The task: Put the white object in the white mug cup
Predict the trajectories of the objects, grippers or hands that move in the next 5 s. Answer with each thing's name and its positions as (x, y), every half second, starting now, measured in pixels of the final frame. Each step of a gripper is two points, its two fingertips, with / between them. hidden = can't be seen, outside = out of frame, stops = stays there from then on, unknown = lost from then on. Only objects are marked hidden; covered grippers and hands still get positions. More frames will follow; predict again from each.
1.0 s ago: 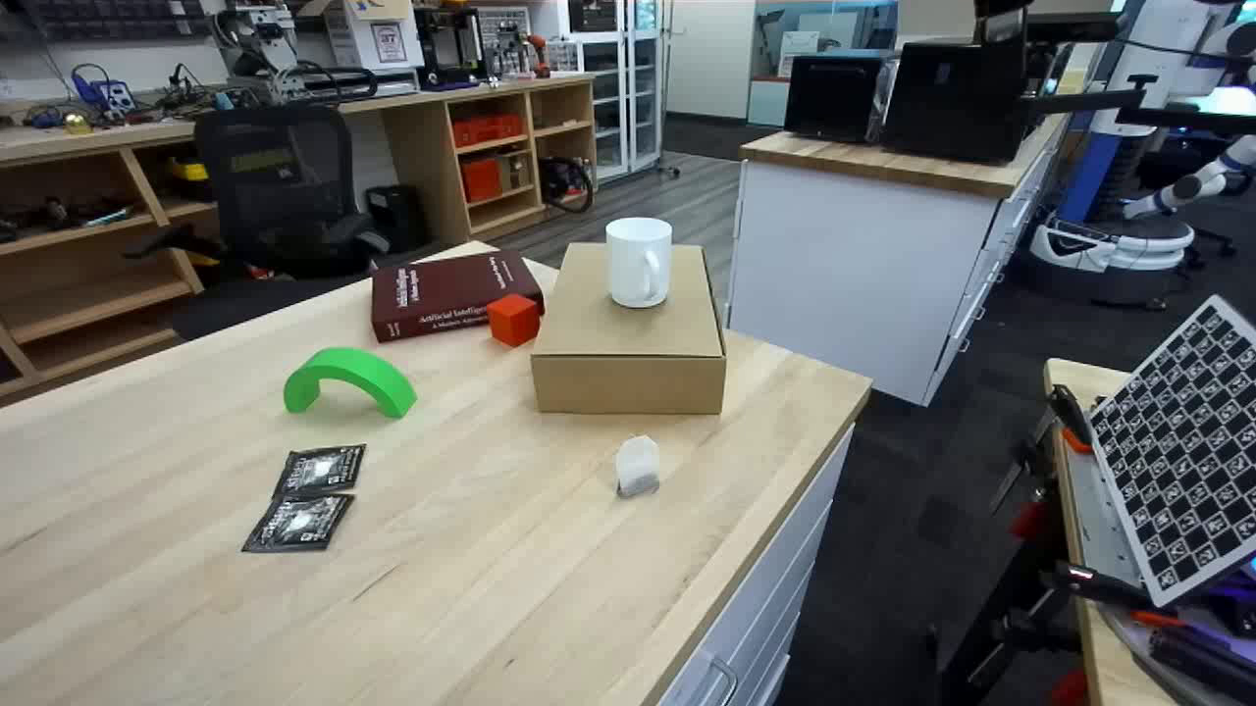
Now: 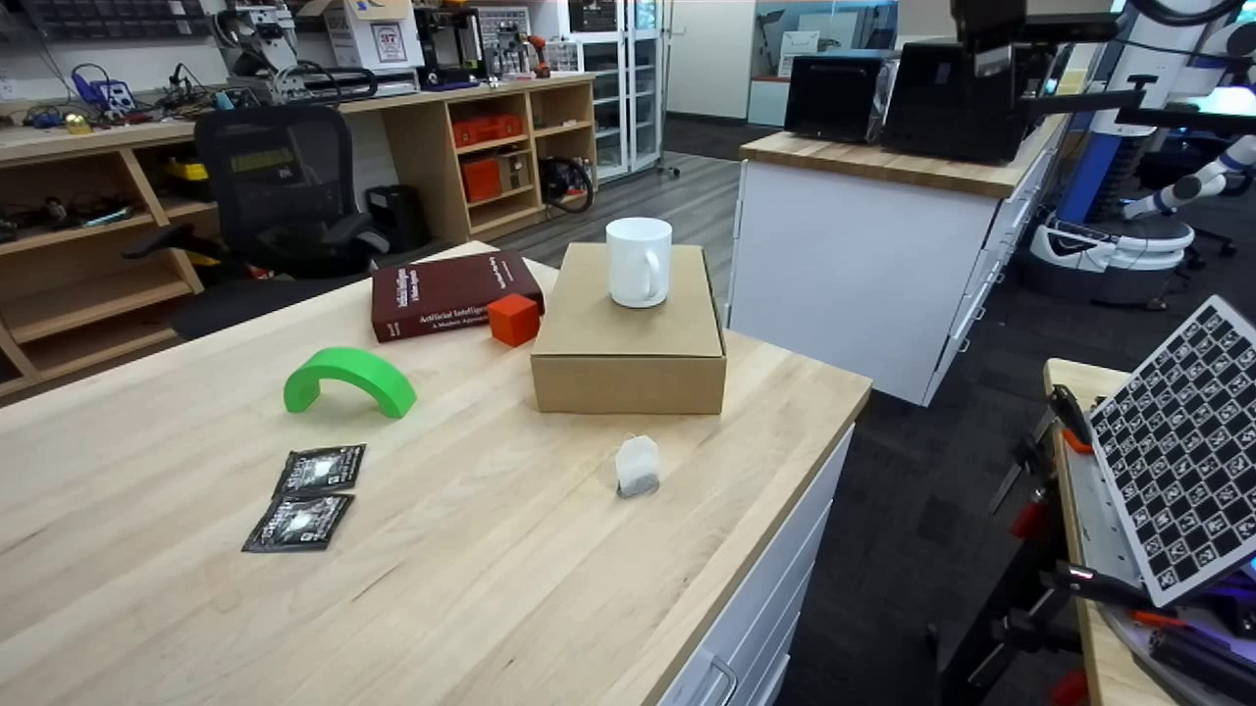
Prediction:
gripper: (977, 99)/(987, 118) (923, 174)/(939, 205) (860, 251)/(872, 296) (802, 308)/(827, 357) (779, 347)/(820, 399) (742, 377)/(786, 431) (740, 374)/(783, 426) (680, 369)/(709, 425) (651, 400)/(674, 456) (635, 417)/(656, 473) (637, 436)/(648, 467)

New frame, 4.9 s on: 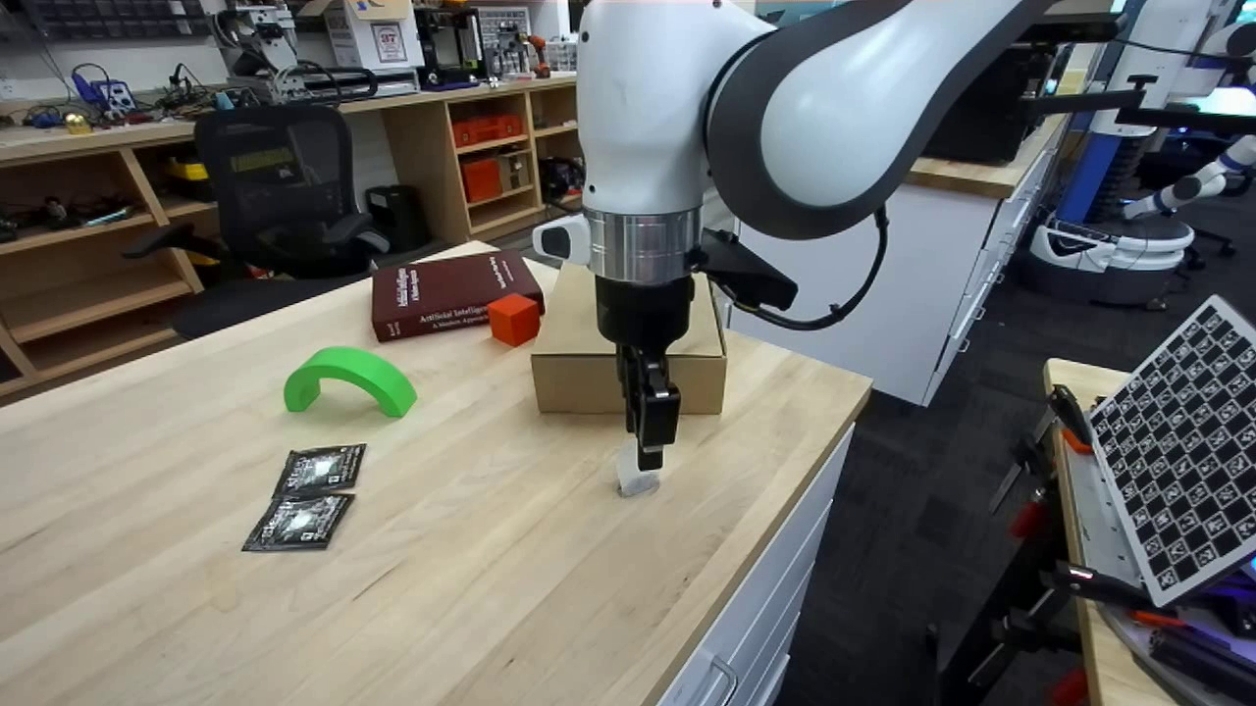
white tea bag: (638, 467) (638, 467) (610, 441) (565, 386) (521, 306) (509, 234) (539, 193) (576, 190) (598, 207) (621, 224) hidden
gripper: (637, 434)/(649, 469) (640, 449)/(642, 455) (632, 442)/(632, 444) (562, 370)/(562, 372) (522, 288)/(521, 290) (511, 216)/(510, 217) (546, 177)/(545, 178) (590, 160)/(588, 161) (623, 184)/(622, 185) (632, 211)/(631, 212) (636, 216)/(630, 225)

